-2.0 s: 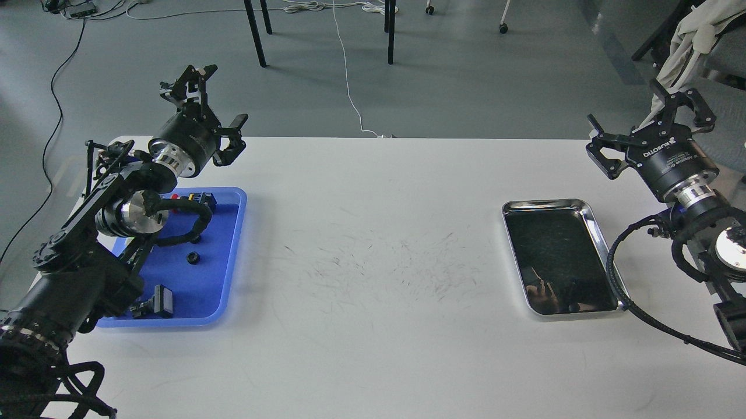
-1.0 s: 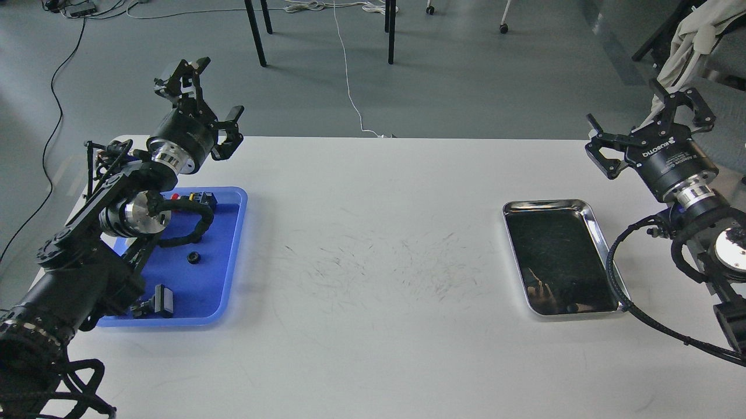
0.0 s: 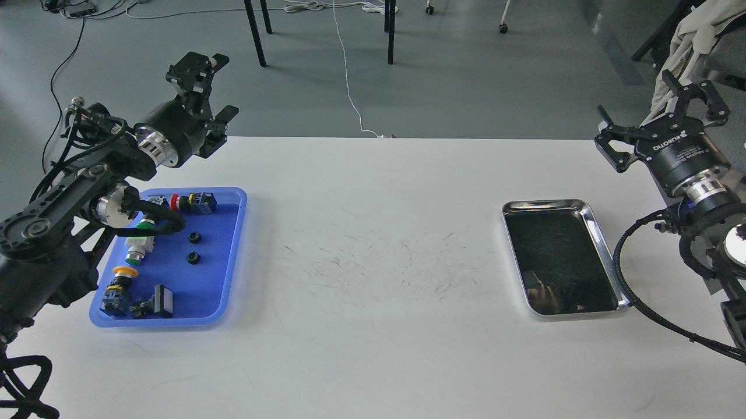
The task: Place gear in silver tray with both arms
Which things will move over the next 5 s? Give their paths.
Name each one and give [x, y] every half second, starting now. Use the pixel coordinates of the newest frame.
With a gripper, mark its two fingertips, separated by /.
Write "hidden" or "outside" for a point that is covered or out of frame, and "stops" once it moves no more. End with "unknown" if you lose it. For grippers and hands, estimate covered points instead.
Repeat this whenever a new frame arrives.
robot's left gripper: [230, 70]/[236, 116] [193, 127]/[167, 156] [200, 202]/[159, 210] [213, 228]/[172, 224] [207, 240]/[177, 236] [203, 245]/[188, 242] [192, 238]/[187, 237] [251, 165]/[246, 163] [416, 225]/[411, 223] [422, 256]/[417, 254] [422, 276]/[409, 270]

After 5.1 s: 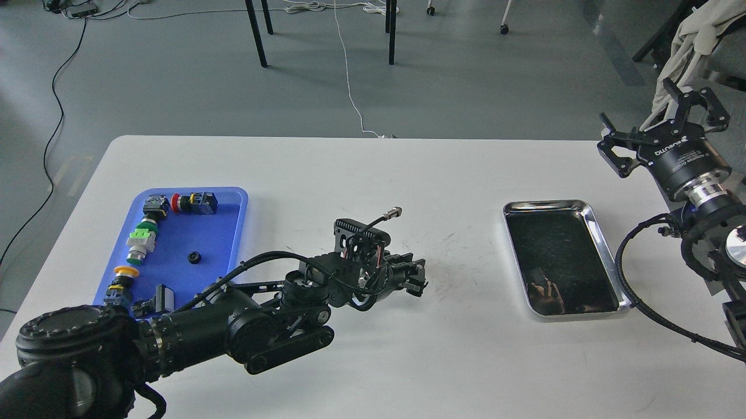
robot's left gripper: [424, 277]/[408, 269] [454, 249]/[413, 244] [344, 52]/[333, 98] [166, 54]/[202, 102] [130, 78]/[173, 122] [134, 83]/[176, 127] [137, 85]/[178, 128] [136, 82]/[178, 125] stops
robot's right gripper: [668, 79]/[607, 111] [667, 78]/[606, 110] [614, 42]/[565, 91] [495, 95]/[511, 141] [381, 213]/[423, 226] [383, 251]/[427, 254] [396, 257]/[439, 259] [401, 258]/[439, 260] [408, 257]/[438, 261] [408, 254]/[435, 257] [402, 261]/[430, 264]

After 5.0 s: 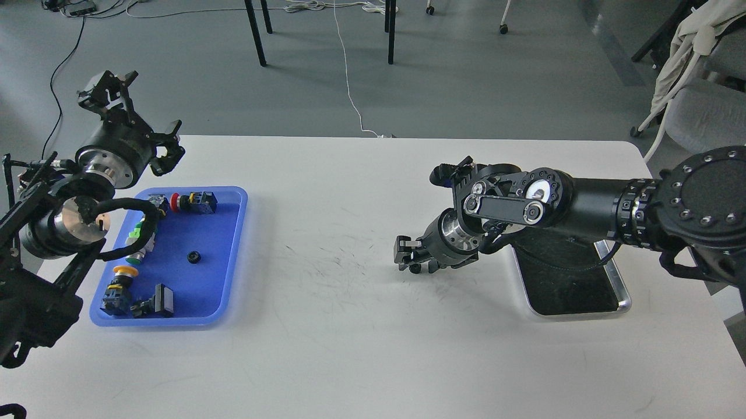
small black gear 1: [415, 267] [418, 269] hidden hidden hidden hidden hidden hidden hidden [554, 239] [554, 239]
robot's left gripper: [138, 76]/[180, 120] [145, 77]/[187, 121] [145, 76]/[187, 120] [145, 78]/[186, 121] [154, 73]/[195, 117] [162, 72]/[203, 116] [168, 75]/[208, 118] [174, 75]/[213, 119] [174, 77]/[213, 120] [170, 78]/[208, 122] [122, 126]/[148, 173]
robot's right gripper: [402, 261]/[430, 264] [416, 267]/[432, 268] [427, 261]/[428, 262] [400, 197]/[400, 197] [532, 184]/[533, 184] [539, 215]/[539, 215] [560, 233]/[561, 233] [562, 235]/[574, 238] [535, 219]/[577, 233] [524, 85]/[550, 122] [611, 23]/[571, 78]

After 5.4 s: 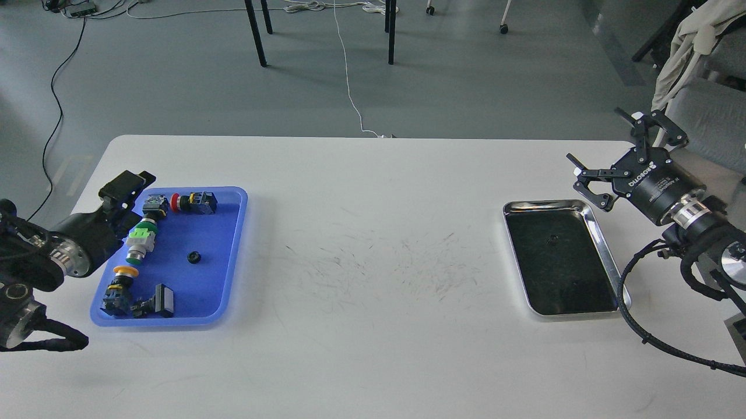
robot's left gripper: [167, 191]/[149, 223] [222, 249]/[185, 244] [232, 262]/[198, 250] [213, 257]/[183, 247] [210, 264]/[189, 256] [199, 261]/[196, 259] [214, 192]/[210, 191] [378, 209]/[375, 208] [429, 255]/[426, 254] [442, 290]/[437, 286] [462, 295]/[431, 279]
robot's right gripper: [619, 116]/[573, 156] [609, 128]/[566, 168] [611, 128]/[567, 168] [612, 128]/[568, 167] [611, 129]/[567, 168] [612, 129]/[568, 169] [614, 128]/[569, 168] [632, 122]/[586, 162] [640, 116]/[591, 156] [645, 116]/[597, 156] [639, 120]/[592, 160]

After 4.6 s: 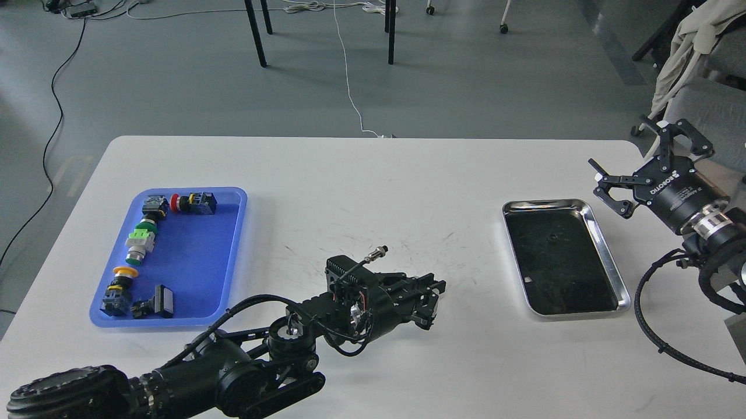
robot's left gripper: [445, 292]/[437, 286] [467, 288]/[431, 275] [409, 129]/[383, 153] [231, 30]/[236, 77] [191, 42]/[197, 87] [184, 35]/[192, 81] [183, 35]/[192, 81] [170, 28]/[180, 75] [170, 22]/[181, 70] stops
robot's right gripper: [644, 117]/[596, 157] [635, 123]/[589, 163] [568, 94]/[542, 147] [427, 180]/[465, 203] [408, 272]/[453, 258] [387, 299]/[431, 286] [407, 302]/[446, 287] [417, 302]/[449, 290] [425, 305]/[455, 293] [432, 298]/[448, 293] [435, 290]/[438, 289]

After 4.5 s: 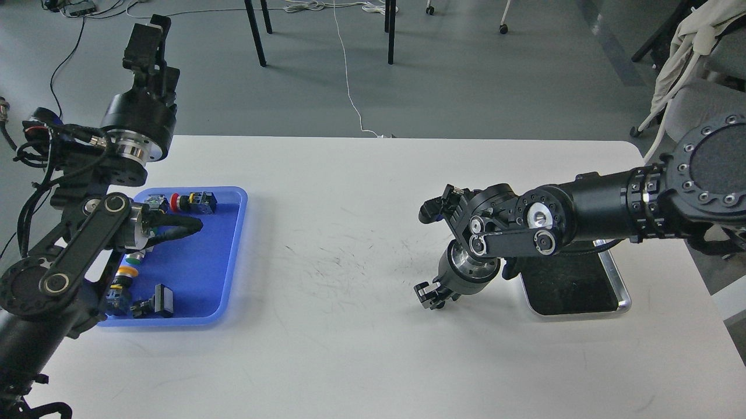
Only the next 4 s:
small black gear 2: [435, 305] hidden hidden hidden hidden hidden [568, 270] stops
robot's left gripper: [168, 22]/[180, 69] [165, 20]/[177, 68] [166, 21]/[178, 68] [186, 26]/[196, 72] [187, 26]/[197, 72] [188, 26]/[198, 73] [183, 35]/[197, 83] [185, 84]/[213, 127] [189, 66]/[227, 106]
robot's right gripper: [432, 299]/[448, 293] [435, 291]/[438, 290] [476, 252]/[479, 251] [565, 261]/[568, 261] [568, 264]/[575, 264] [532, 255]/[578, 257] [524, 100]/[550, 136] outside/[603, 51] [618, 78]/[567, 115]

